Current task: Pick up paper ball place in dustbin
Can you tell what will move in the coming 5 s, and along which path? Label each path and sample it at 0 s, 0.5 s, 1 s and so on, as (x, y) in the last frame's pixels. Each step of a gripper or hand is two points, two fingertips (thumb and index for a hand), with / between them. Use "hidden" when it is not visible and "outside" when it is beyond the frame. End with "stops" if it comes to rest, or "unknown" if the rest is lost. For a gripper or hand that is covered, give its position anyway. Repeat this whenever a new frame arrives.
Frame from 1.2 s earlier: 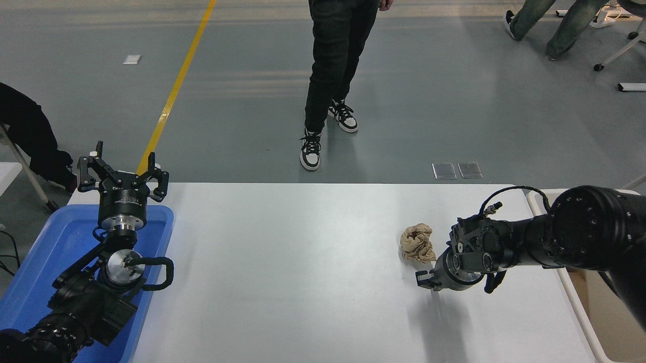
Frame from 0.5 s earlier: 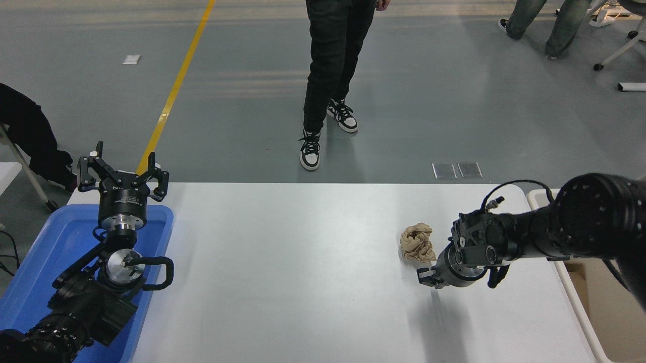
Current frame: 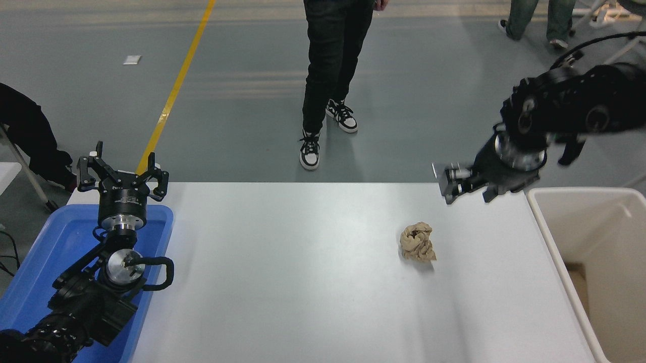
crumpled brown paper ball: (417, 243) (417, 243) (417, 243) (417, 243) (417, 243) (417, 244) (417, 244) (445, 219) (473, 167) (520, 154) (578, 156)
human hand on the left: outside outside outside outside (305, 17)/(303, 22) (335, 24)/(333, 30) (340, 33)/(337, 39) (339, 52)/(334, 55) (350, 62)/(345, 66) (372, 67)/(368, 71) (391, 71)/(387, 75)
human hand on the right: (376, 7)/(380, 11) (369, 14)/(373, 18) (352, 28)/(356, 32) (348, 39)/(351, 45) (391, 41)/(394, 47) (419, 42)/(422, 47) (424, 50)/(426, 55) (426, 71)/(428, 77) (447, 70)/(447, 75) (475, 79)/(476, 85) (495, 92)/(497, 98)
robot's right gripper: (445, 205)/(493, 203) (448, 134)/(504, 130) (423, 131)/(477, 127) (411, 172)/(454, 172) (406, 223)/(444, 224) (397, 243)/(433, 247) (416, 246)/(417, 246) (438, 227)/(438, 227) (473, 167)/(473, 167) (496, 142)/(496, 142) (580, 149)/(580, 149)

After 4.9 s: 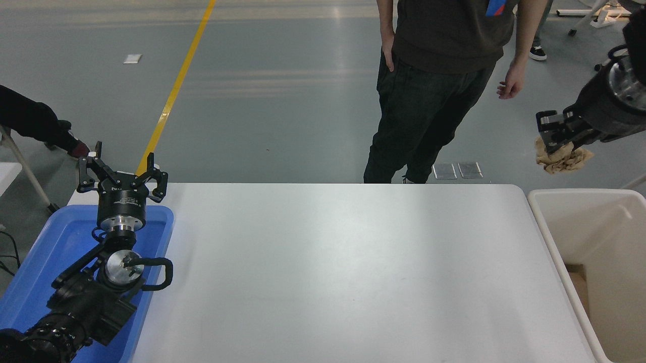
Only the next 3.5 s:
crumpled brown paper ball: (562, 153) (642, 165) hidden (613, 259) (592, 286) hidden hidden hidden
human hand on the left: (392, 71)/(388, 75) (387, 75)/(383, 78) (382, 78)/(378, 81) (380, 77)/(376, 80) (378, 77)/(374, 80) (362, 82)/(359, 85) (363, 89)/(359, 92) outside
human hand on the right: (499, 92)/(501, 98) (483, 95)/(484, 100) (479, 102)/(480, 107) (477, 102)/(478, 107) (476, 102)/(478, 107) (466, 107)/(467, 112) (479, 117)/(481, 123) (544, 180)/(546, 187)
robot's right gripper: (555, 148)/(555, 148) outside outside (619, 259)/(619, 259) (573, 279)/(614, 304) (581, 261)/(622, 287) (596, 195)/outside (487, 197)/(537, 202)

